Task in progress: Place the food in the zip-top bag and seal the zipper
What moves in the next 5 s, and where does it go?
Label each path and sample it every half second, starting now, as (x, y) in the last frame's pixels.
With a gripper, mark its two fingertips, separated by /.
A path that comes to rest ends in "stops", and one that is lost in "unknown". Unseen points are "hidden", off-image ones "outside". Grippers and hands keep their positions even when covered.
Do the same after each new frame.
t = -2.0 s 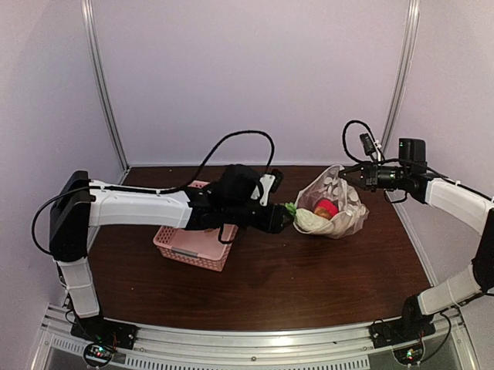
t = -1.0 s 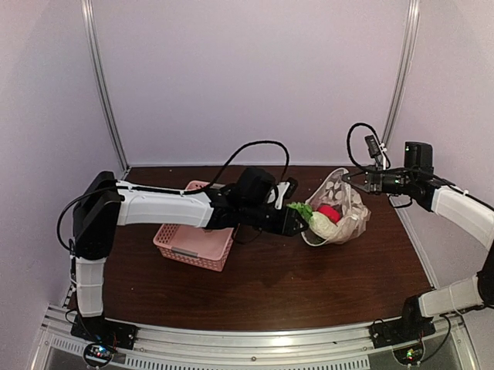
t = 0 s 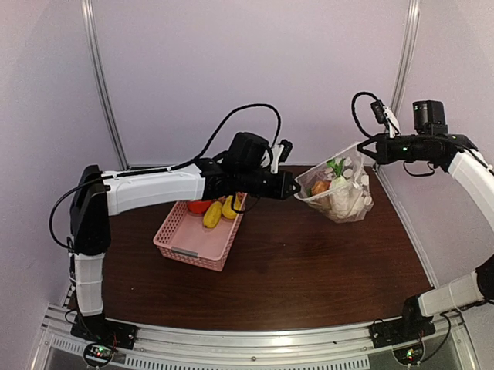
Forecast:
clear dotted zip-top bag: (338, 187) (328, 199) (330, 205) (334, 209) (335, 210) (336, 211) (337, 211) (337, 211) (336, 212) (340, 210) (335, 213)
white toy radish with green leaves: (339, 190) (322, 205) (326, 217) (330, 225) (328, 227) (327, 228) (327, 228) (327, 228) (325, 229) (324, 225) (316, 222)
red toy fruit: hidden hidden hidden (322, 214) (325, 214) (325, 215) (326, 215) (327, 215) (326, 213) (335, 210) (327, 212)
brown toy potato: (320, 189) (307, 200) hidden (317, 215) (318, 215) (318, 216) (319, 216) hidden hidden hidden (318, 214)
green and white toy cabbage: (351, 206) (319, 220) hidden hidden hidden hidden hidden hidden hidden hidden hidden
long yellow toy vegetable: (212, 214) (212, 214) (212, 214) (212, 214) (212, 214) (211, 211) (226, 186) (292, 196) (328, 211) (332, 208) (335, 216)
robot's left gripper: (298, 189)/(298, 189) (306, 184)/(306, 184) (262, 180)/(278, 182) (204, 202)/(221, 208) (202, 215)/(216, 221) (206, 217)/(215, 221) (202, 184)/(212, 187) (286, 198)/(292, 202) (321, 217)/(329, 216) (323, 215)/(333, 211) (322, 204)/(337, 198)
robot's right gripper: (360, 148)/(360, 148) (353, 175)/(353, 175) (348, 176)/(348, 176) (349, 179)/(349, 179) stops

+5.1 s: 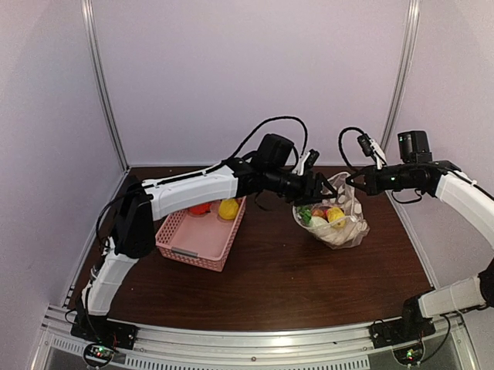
clear dotted zip-top bag: (334, 214) (349, 204) (348, 207) (347, 209) (346, 210) (345, 211) (341, 211) (340, 211) (340, 210) (353, 204) (355, 213)
white toy radish with green leaves: (315, 222) (339, 220) (337, 223) (336, 226) (336, 227) (334, 227) (326, 224) (326, 224) (326, 225) (346, 225) (345, 234)
red toy fruit: (325, 213) (339, 207) (340, 210) (340, 211) (340, 212) (339, 213) (336, 216) hidden hidden hidden hidden
brown toy potato: (318, 214) (336, 210) (334, 213) (333, 216) (333, 217) (333, 217) hidden hidden hidden hidden hidden
long yellow toy vegetable: (336, 217) (351, 208) (355, 216) (354, 217) (354, 217) (353, 218) (349, 219) (348, 221) (349, 222) (364, 212) (365, 220)
yellow toy pear: (228, 207) (228, 207) (228, 207) (228, 207) (227, 205) (237, 189) (321, 197) (333, 201) (334, 205) (349, 203) (349, 214)
robot's left gripper: (322, 200)/(336, 195) (268, 157)/(285, 159) (215, 190)/(234, 198) (219, 196)/(233, 200) (223, 197)/(231, 199) (221, 171)/(229, 172) (317, 182)/(323, 186) (330, 188)/(337, 191) (325, 193)/(340, 199) (256, 138)/(278, 144) (201, 191)/(223, 196)
robot's right gripper: (348, 181)/(348, 181) (363, 172)/(363, 172) (364, 179)/(364, 179) (362, 181)/(362, 181) (361, 182)/(361, 182) (360, 183)/(360, 183) (355, 182)/(355, 182) (350, 181)/(351, 181) (349, 180)/(350, 180) (369, 168)/(369, 168) (365, 186)/(365, 186)

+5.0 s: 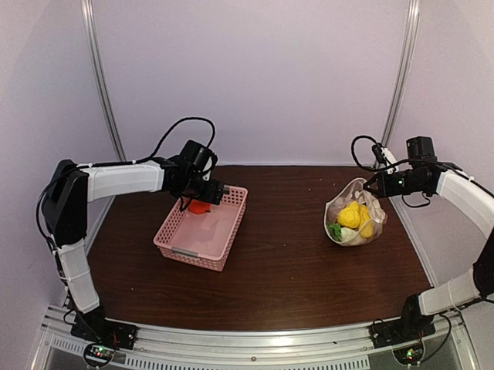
clear dotted zip-top bag: (355, 214) (356, 214) (356, 214) (356, 214) (355, 213) (352, 211) (347, 211) (343, 211) stops
white toy radish with green leaves: (345, 234) (345, 234) (345, 234) (345, 234) (345, 233) (339, 228) (331, 229) (323, 226) (323, 219) (328, 226) (327, 226)
long yellow toy vegetable: (365, 221) (365, 221) (365, 221) (365, 221) (365, 221) (361, 221) (355, 224) (349, 225) (347, 221) stops
yellow toy pear: (349, 215) (349, 215) (349, 215) (349, 215) (349, 214) (345, 212) (338, 213) (330, 212) stops
orange toy pumpkin: (199, 203) (199, 203) (198, 203) (197, 201) (255, 176) (325, 183) (347, 197) (345, 202) (347, 201) (350, 208) (349, 217)
robot's left gripper: (200, 191)/(221, 196) (197, 186)/(216, 194) (195, 194)/(212, 206) (198, 195)/(209, 204) (221, 165)/(235, 173) (321, 180)/(331, 185) (342, 188)/(351, 192) (335, 198)/(349, 203) (326, 182)/(345, 192) (307, 186)/(327, 191) (315, 219)/(321, 219)
robot's right gripper: (365, 187)/(365, 187) (366, 186)/(367, 186) (366, 185)/(366, 185) (366, 185)/(367, 185) (367, 185)/(367, 185) (366, 178)/(366, 178) (359, 178)/(360, 178) (357, 179)/(357, 179) (359, 171)/(359, 171) (357, 176)/(357, 176) (356, 179)/(356, 179)

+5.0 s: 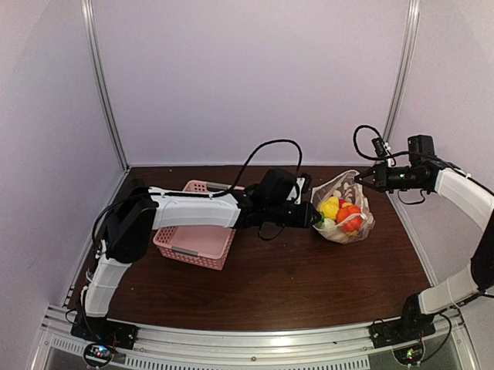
clear dotted zip-top bag: (343, 207) (341, 204) (339, 202) (341, 202) (350, 204) (352, 207) (348, 217) (340, 235) (338, 238) (332, 239) (323, 238)
white toy radish with green leaves: (327, 226) (331, 222) (333, 217) (330, 216) (336, 214) (336, 216) (333, 225) (326, 246) (323, 251) (316, 251) (308, 248)
red toy fruit: (340, 205) hidden hidden hidden (360, 200) (358, 200) (351, 202) (342, 217) (337, 224) (334, 226) (329, 227)
brown toy potato: hidden hidden hidden hidden (340, 202) (339, 204) (336, 208) (325, 229) (320, 235) (317, 234) (311, 231)
long yellow toy vegetable: (350, 220) (348, 225) (347, 225) (344, 225) hidden hidden hidden (356, 232) (354, 236) (354, 242) (352, 244)
yellow toy pear: (330, 208) (334, 206) (337, 207) (339, 206) (351, 204) (353, 205) (350, 209) (339, 226) (336, 232) (332, 234) (325, 233)
orange toy pumpkin: (349, 218) (354, 216) (356, 215) (353, 217) (359, 218) (360, 222) (358, 229) (353, 244) (351, 250) (344, 255) (335, 256)
robot's left gripper: (316, 218)/(320, 218) (329, 201)/(329, 201) (336, 194)/(336, 194) (323, 190)/(334, 194) (293, 185)/(309, 190) (261, 187)/(278, 194) (250, 186)/(266, 197) (275, 214)/(280, 237) (316, 217)/(327, 234) (313, 222)/(315, 223) (304, 223)/(304, 223)
robot's right gripper: (356, 180)/(356, 180) (361, 178)/(361, 178) (360, 179)/(360, 179) (364, 175)/(364, 175) (366, 173)/(366, 173) (361, 185)/(361, 185) (355, 196)/(355, 196) (352, 211)/(352, 211) (350, 214)/(350, 214) (354, 221)/(355, 217) (372, 244)/(372, 229)

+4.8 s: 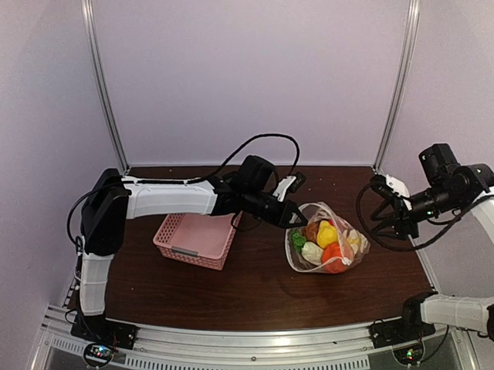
clear dotted zip-top bag: (325, 240) (321, 234) (317, 229) (317, 227) (316, 225) (316, 224) (315, 229) (316, 230) stops
white toy radish with green leaves: (309, 250) (306, 244) (304, 240) (306, 237) (306, 238) (304, 242) (304, 247) (304, 249) (305, 250) (306, 249) (304, 246)
green and white toy cabbage: hidden hidden hidden hidden hidden (313, 252) (313, 258) (313, 261) (313, 262) (312, 262) (309, 262)
long yellow toy vegetable: (352, 244) hidden hidden hidden hidden (338, 245) (338, 251) (339, 253) (339, 255) (342, 250) (339, 248)
yellow toy pear: (326, 234) (323, 232) (320, 229) (319, 227) (314, 226) (309, 226) (309, 230) (310, 232) (310, 232) (310, 232) (304, 232)
orange toy pumpkin: (337, 257) (332, 254) (329, 250) (331, 247) (331, 240) (330, 232) (329, 238) (329, 240) (329, 241) (331, 238) (329, 235)
robot's left gripper: (306, 224)/(306, 224) (307, 211)/(307, 211) (304, 202)/(304, 202) (304, 201)/(304, 201) (296, 211)/(297, 210) (260, 208)/(268, 219) (259, 217)/(267, 246) (268, 214)/(274, 234) (280, 202)/(281, 216) (281, 216)/(281, 218) (268, 205)/(268, 205)
robot's right gripper: (371, 233)/(371, 219) (358, 253)/(357, 236) (347, 252)/(346, 235) (343, 241)/(345, 227) (349, 224)/(349, 222) (349, 213)/(349, 212) (349, 219)/(349, 217) (350, 222)/(350, 221) (348, 224)/(348, 222) (349, 221)/(349, 219) (362, 211)/(362, 209)

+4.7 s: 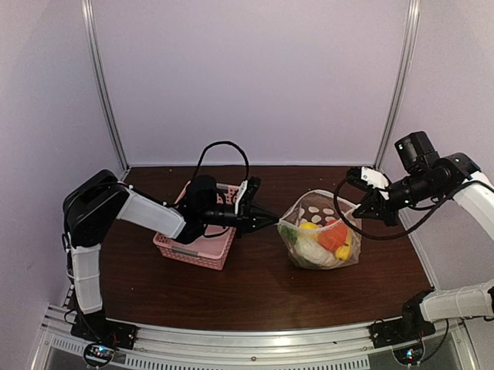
clear dotted zip-top bag: (320, 231) (315, 233) (314, 236) (315, 238) (317, 239) (317, 241) (322, 243) (321, 244) (320, 242) stops
green and white toy cabbage: (312, 261) (307, 263) (308, 264) (312, 266) (316, 268) (318, 269) stops
yellow toy pear: (310, 232) (300, 232) (300, 234) (301, 237) (302, 239) (303, 238) (309, 237) (306, 237) (303, 237) stops
robot's left gripper: (278, 219)/(278, 219) (266, 199)/(266, 199) (262, 213)/(262, 213) (289, 194)/(291, 225) (335, 195)/(338, 230) (340, 201)/(342, 223) (342, 223)/(342, 223) (335, 219)/(335, 219) (332, 218)/(332, 218) (329, 215)/(329, 215) (327, 206)/(330, 222)

